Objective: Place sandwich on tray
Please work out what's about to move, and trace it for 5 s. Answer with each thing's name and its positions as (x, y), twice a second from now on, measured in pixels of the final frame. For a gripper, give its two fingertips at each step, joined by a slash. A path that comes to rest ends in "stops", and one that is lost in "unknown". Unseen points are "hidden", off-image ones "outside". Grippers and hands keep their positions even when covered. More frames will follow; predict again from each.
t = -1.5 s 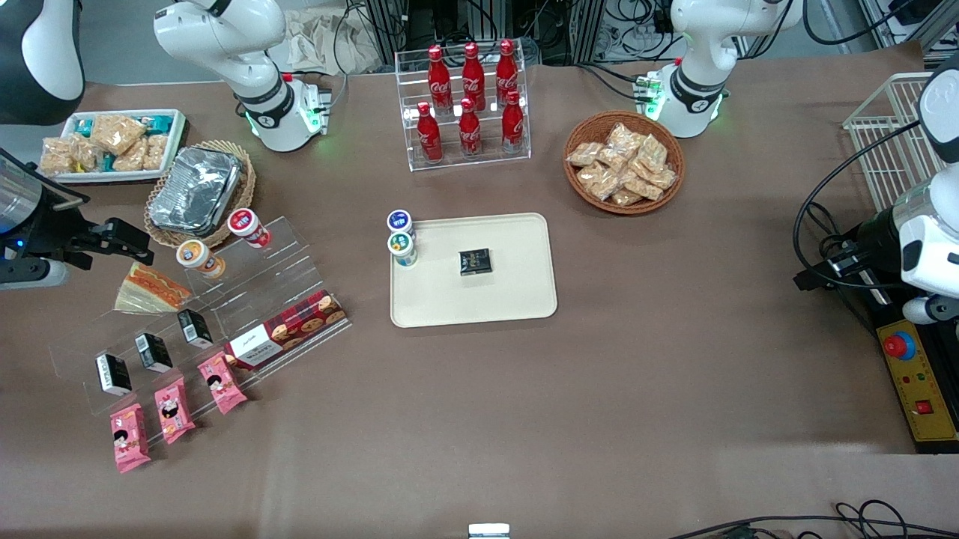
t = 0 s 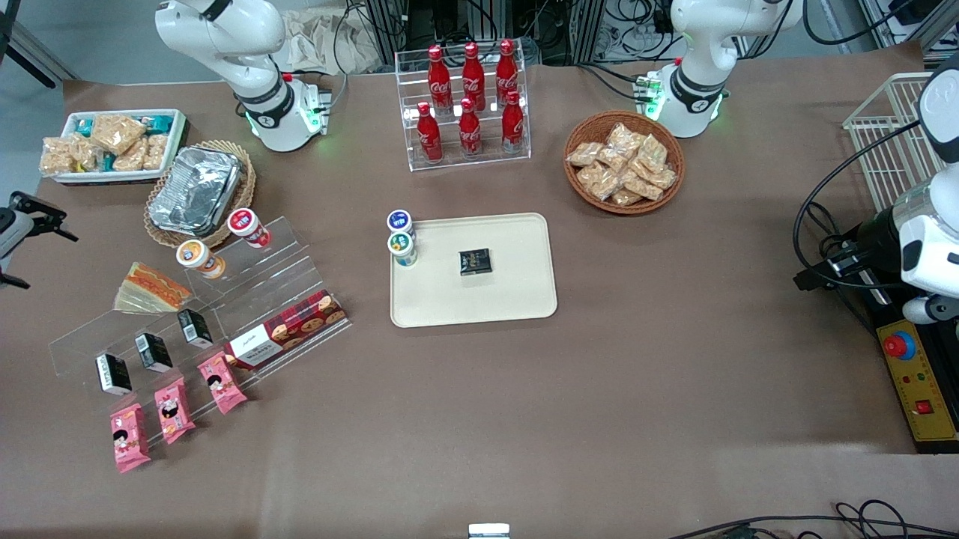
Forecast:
triangular wrapped sandwich: (148, 292) (148, 292) (148, 292) (149, 293) (151, 295) (172, 293) (195, 290) (296, 281) (436, 271) (469, 290) (470, 293)
left gripper: (76, 238)/(28, 286) (98, 257)/(68, 308) (126, 263)/(105, 311) (136, 266)/(120, 308) (141, 278)/(130, 307) (162, 274)/(150, 302) (185, 269)/(172, 297) (294, 265)/(281, 288) (446, 267)/(434, 281) (477, 284)/(461, 299) (487, 287)/(459, 312)

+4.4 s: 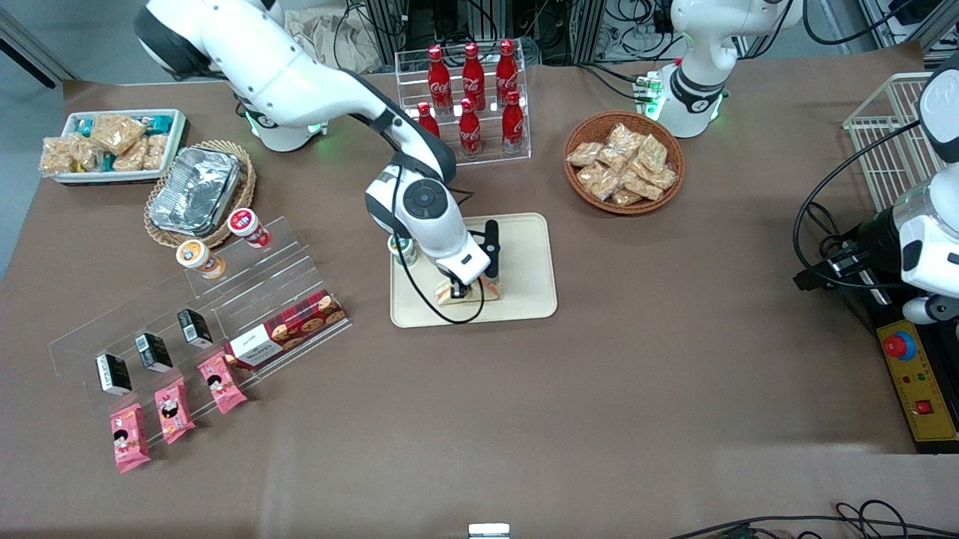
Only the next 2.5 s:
left gripper: (475, 283)/(462, 296) (485, 287)/(459, 310) (478, 289)/(441, 319) (376, 278)/(333, 291) (225, 276)/(204, 296) (146, 270)/(143, 290)

